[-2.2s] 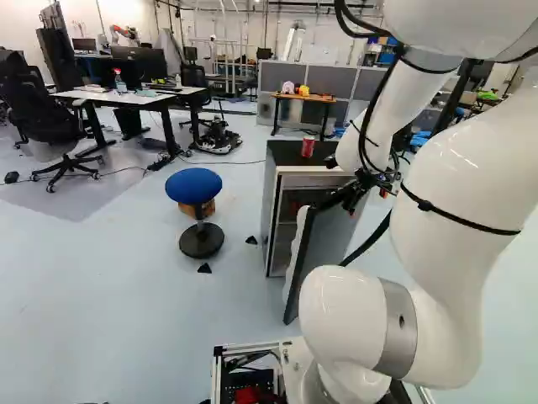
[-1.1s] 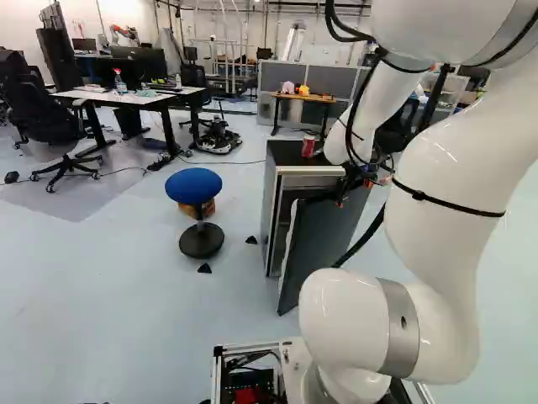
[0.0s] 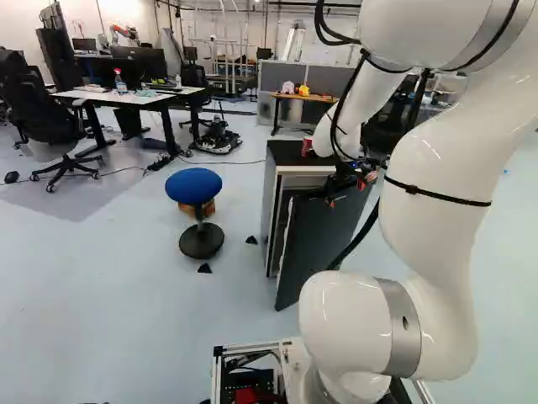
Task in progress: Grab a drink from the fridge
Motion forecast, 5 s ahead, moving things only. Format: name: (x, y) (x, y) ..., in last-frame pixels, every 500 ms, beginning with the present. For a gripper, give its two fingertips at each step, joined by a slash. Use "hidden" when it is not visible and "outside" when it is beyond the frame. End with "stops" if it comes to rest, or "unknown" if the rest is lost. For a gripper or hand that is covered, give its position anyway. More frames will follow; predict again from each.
black fridge door: (320, 242) (319, 240) (319, 237) (318, 235) (317, 233) (316, 231) (316, 230) stops
robot's right gripper: (331, 204)/(358, 189) (327, 205)/(356, 192) (320, 203)/(350, 193) (315, 201)/(345, 193) (310, 198)/(341, 193) (308, 196)/(339, 192) (307, 195)/(338, 191) (307, 195)/(338, 191) (306, 192)/(336, 188) stops

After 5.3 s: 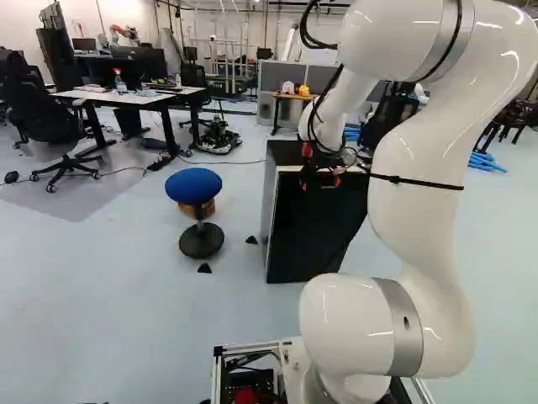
robot's right gripper: (304, 188)/(334, 184) (304, 187)/(334, 183) (306, 193)/(337, 190) (306, 195)/(338, 191) (305, 194)/(338, 190) (300, 186)/(333, 183) (297, 174)/(329, 171) (295, 164)/(327, 160) (295, 154)/(326, 152) (294, 150)/(325, 149) (293, 149)/(323, 150)

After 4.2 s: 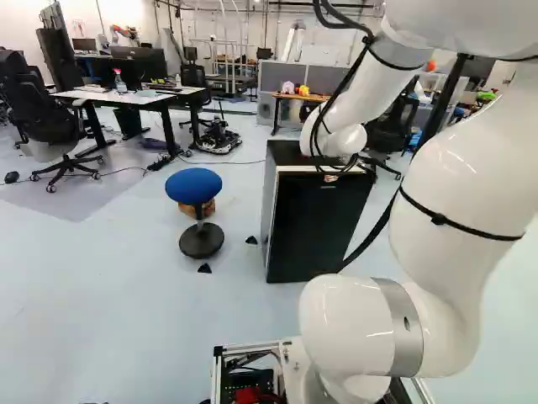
robot's right gripper: (295, 151)/(326, 150) (294, 150)/(324, 150) (293, 149)/(322, 150) (293, 151)/(321, 153) (293, 148)/(321, 150) (293, 144)/(320, 146) (293, 145)/(320, 147) (300, 145)/(311, 146) (301, 143)/(311, 144) (302, 136)/(313, 137) (302, 134)/(313, 135)

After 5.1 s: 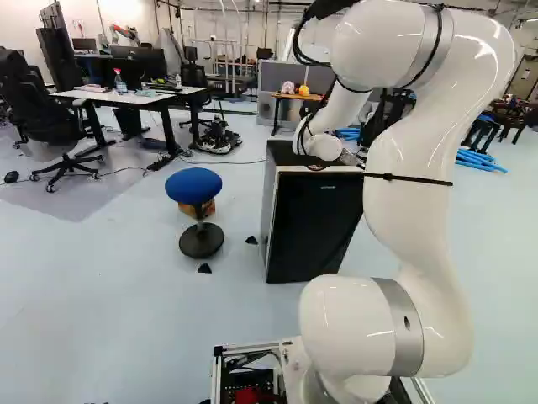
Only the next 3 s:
robot's right gripper: (302, 134)/(313, 135) (300, 136)/(311, 136) (297, 139)/(308, 140) (292, 147)/(304, 148) (289, 160)/(301, 160) (286, 172)/(300, 172) (286, 179)/(299, 179)

